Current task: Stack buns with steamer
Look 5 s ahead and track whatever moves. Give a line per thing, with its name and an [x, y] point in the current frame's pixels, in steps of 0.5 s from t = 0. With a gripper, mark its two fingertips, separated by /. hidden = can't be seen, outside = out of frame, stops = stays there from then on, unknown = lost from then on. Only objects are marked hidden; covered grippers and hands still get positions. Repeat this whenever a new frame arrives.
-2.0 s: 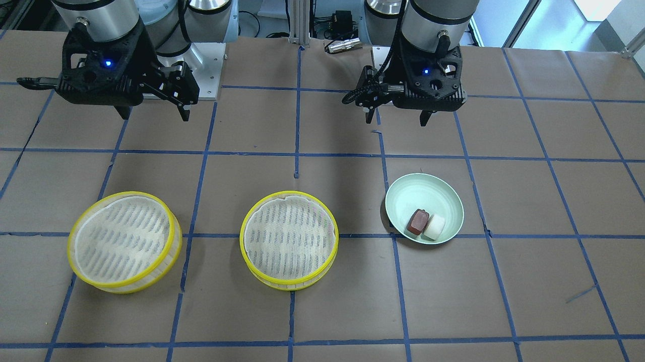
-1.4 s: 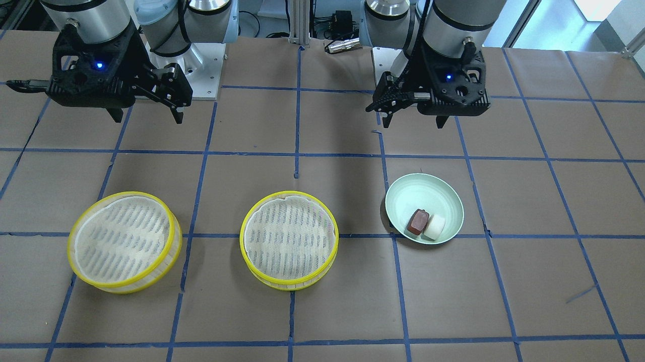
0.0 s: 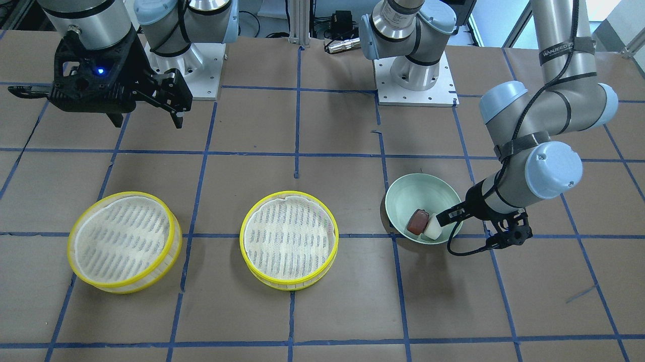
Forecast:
yellow-rimmed steamer tray: [125, 242] [125, 242] [125, 242] [125, 242] [125, 242] [125, 242] [125, 242] [135, 234] [179, 232] [223, 231] [255, 230]
white bun: [434, 227] [434, 227] [437, 228] [443, 229] [443, 230] [416, 229] [314, 221] [296, 248] hidden hidden hidden
robot's left gripper: [461, 213]/[438, 223] [451, 218]/[432, 227] [447, 221]/[431, 228] [446, 226]/[444, 226] [447, 231]/[445, 232] [375, 225]/[373, 226] [311, 221]/[309, 225] [314, 209]/[298, 234] [341, 213]/[316, 235] [410, 216]/[375, 225] [444, 218]/[406, 216]
robot's right gripper: [178, 124]/[123, 123] [167, 129]/[111, 130] [98, 141]/[41, 144] [42, 188]/outside [74, 229]/[30, 232] [90, 231]/[58, 233] [84, 232]/[72, 232] [67, 232]/[63, 232] [72, 222]/[67, 221] [156, 214]/[152, 213] [221, 213]/[217, 212]

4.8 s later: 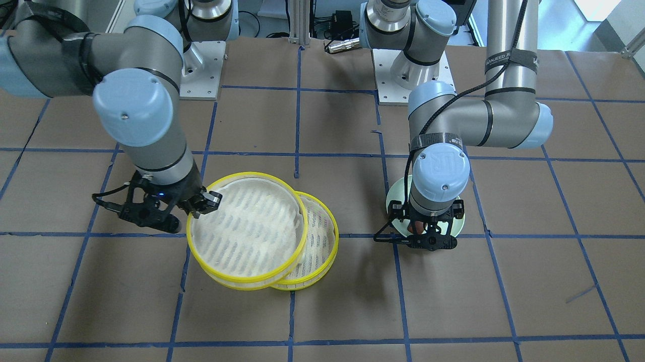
yellow-rimmed steamer tray: [247, 230] [265, 229] [283, 229] stops
brown bun: [418, 222] [418, 222] [418, 222] [425, 220] [405, 215] [358, 210] [312, 205] [292, 199] [288, 194] stops
robot's left gripper: [439, 218]/[401, 219] [440, 215]/[403, 211] [434, 217]/[404, 214] [425, 216]/[417, 215] [399, 206]/[394, 206] [352, 193]/[349, 195] [313, 201]/[309, 207] [314, 193]/[294, 215] [354, 185]/[322, 198] [434, 139]/[386, 138] [450, 126]/[399, 123]
robot's right gripper: [195, 212]/[191, 211] [237, 213]/[233, 213] [241, 214]/[238, 213] [242, 214]/[238, 213] [247, 217]/[220, 212] [186, 191]/[137, 186] [163, 129]/[110, 125] [174, 115]/[122, 114] [170, 117]/[116, 116] [166, 120]/[111, 120] [162, 129]/[107, 128]

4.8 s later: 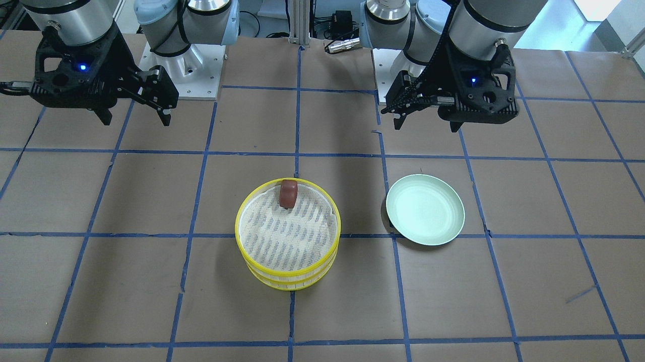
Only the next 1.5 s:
robot's right gripper: [165, 124]/[111, 123] [160, 132]/[106, 130] [154, 131]/[99, 129] [160, 129]/[104, 128]

